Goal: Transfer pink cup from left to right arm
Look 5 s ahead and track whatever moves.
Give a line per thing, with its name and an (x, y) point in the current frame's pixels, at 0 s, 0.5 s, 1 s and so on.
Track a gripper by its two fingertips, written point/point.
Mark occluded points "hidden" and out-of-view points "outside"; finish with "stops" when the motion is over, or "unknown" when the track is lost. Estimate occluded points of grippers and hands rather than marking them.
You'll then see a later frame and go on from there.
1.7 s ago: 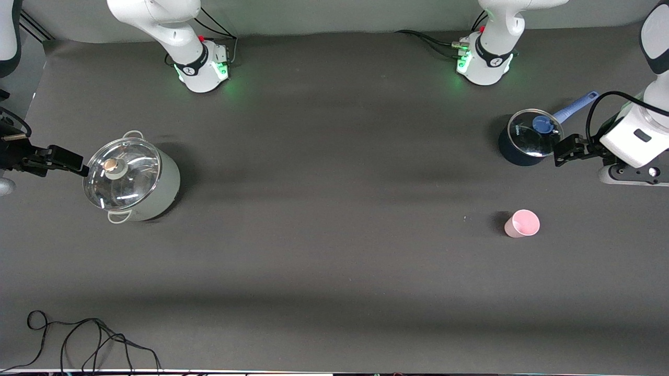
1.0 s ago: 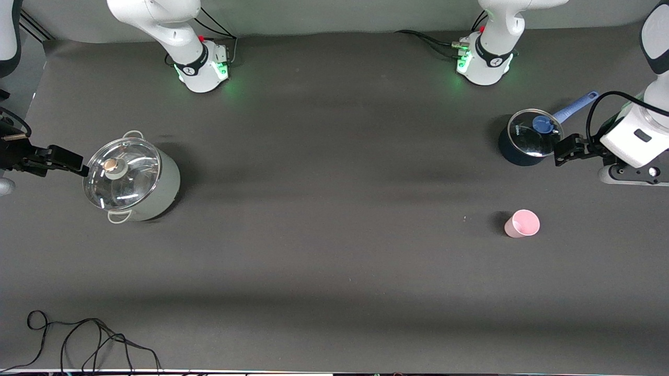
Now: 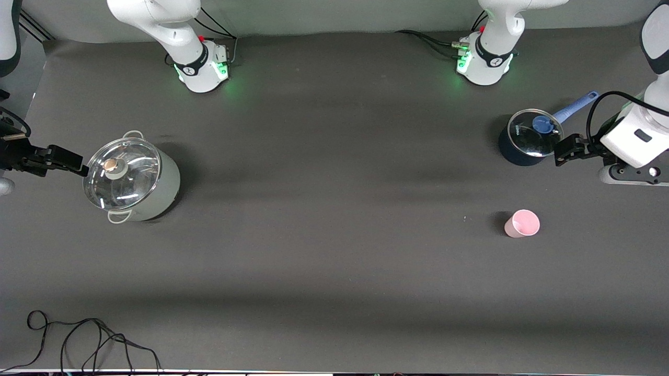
robot's left gripper: (558, 162)/(602, 164) (558, 162)/(602, 164) (561, 161)/(606, 163) (592, 153)/(633, 170) (623, 162)/(652, 194) (609, 190)/(625, 224) (573, 215)/(585, 246) (546, 220)/(558, 248) (528, 214)/(537, 241) (521, 213)/(529, 240) (513, 216)/(519, 238)

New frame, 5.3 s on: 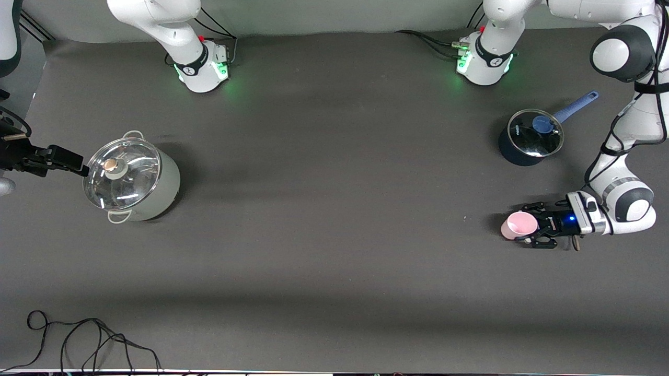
pink cup: (518, 225) (496, 243) (460, 274) (425, 295) (372, 294) (322, 269) (287, 241) (275, 233) stops
robot's left gripper: (510, 218)/(515, 238) (488, 232)/(495, 253) (447, 267)/(457, 291) (411, 288)/(424, 314) (362, 289)/(380, 315) (309, 262)/(330, 284) (274, 232)/(294, 254) (265, 230)/(286, 249) stops
robot's right gripper: (47, 173)/(86, 173) (48, 173)/(86, 173) (48, 173)/(86, 173) (51, 176)/(88, 175) (40, 173)/(79, 173) (81, 178)/(120, 177) (134, 189)/(173, 190) (141, 213)/(177, 223) (174, 218)/(205, 229) (229, 215)/(262, 226) (242, 217)/(275, 229)

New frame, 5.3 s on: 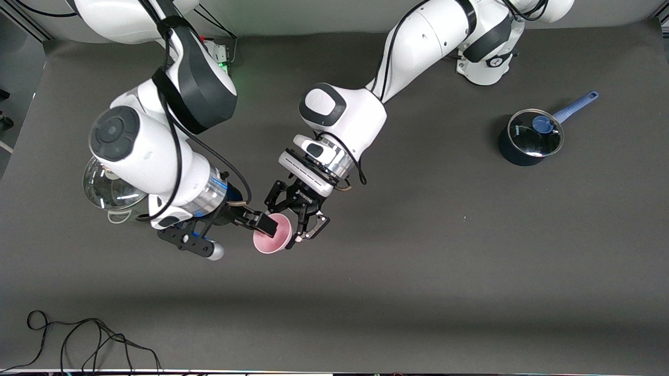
pink cup: (274, 233) (274, 233) (274, 233) (274, 234) (274, 237) (275, 241) (249, 264) (197, 284) (130, 268) (81, 256) (115, 274)
robot's left gripper: (264, 230)/(285, 248) (263, 230)/(285, 248) (263, 230)/(285, 248) (263, 230)/(285, 248) (264, 231)/(286, 249) (262, 225)/(291, 251) (270, 240)/(299, 269) (320, 261)/(346, 304) (447, 239)/(464, 291) (505, 200)/(523, 245) (546, 195)/(578, 225)
robot's right gripper: (240, 222)/(272, 233) (244, 229)/(269, 238) (253, 234)/(269, 239) (257, 236)/(265, 239) (259, 237)/(261, 238) (259, 238)/(261, 239) (235, 261)/(237, 261) (179, 282)/(181, 283) (111, 266)/(113, 266) (62, 259)/(64, 259) (103, 278)/(105, 277)

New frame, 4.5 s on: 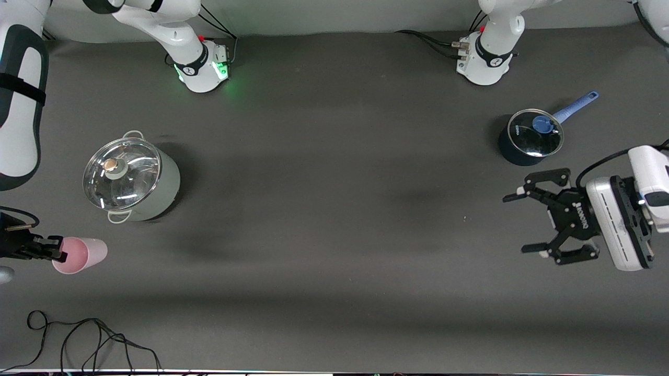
pink cup: (79, 255) (114, 273) (142, 279) (158, 278) stops
robot's left gripper: (504, 202)/(521, 248) (544, 195)/(575, 226) (564, 184)/(605, 197) (558, 167)/(599, 169) (550, 159)/(592, 160) (543, 158)/(589, 156) (543, 160)/(585, 158) (528, 157)/(569, 157) (548, 167)/(592, 165) (553, 164)/(599, 166) (562, 160)/(607, 162)
robot's right gripper: (62, 258)/(64, 258) (100, 277)/(102, 277) (128, 281)/(129, 281) (147, 280)/(148, 280) (147, 280)/(150, 280) (135, 279)/(155, 279) (126, 263)/(155, 262) (79, 225)/(113, 221) (41, 184)/(78, 179) (47, 166)/(86, 162) (51, 174)/(91, 172)

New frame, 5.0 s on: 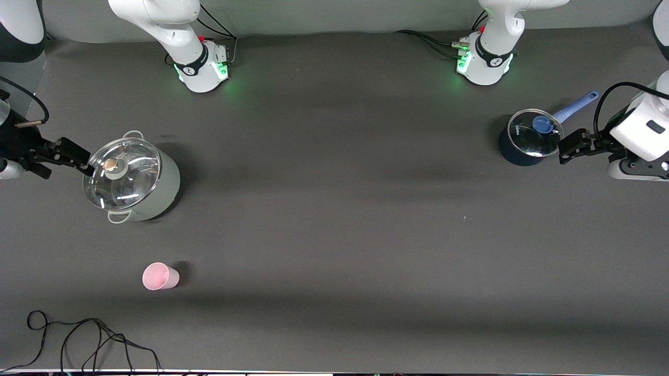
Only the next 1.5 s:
robot's right gripper: (51, 176)/(90, 174) (40, 188)/(81, 186) (35, 186)/(76, 184) (47, 177)/(87, 175)

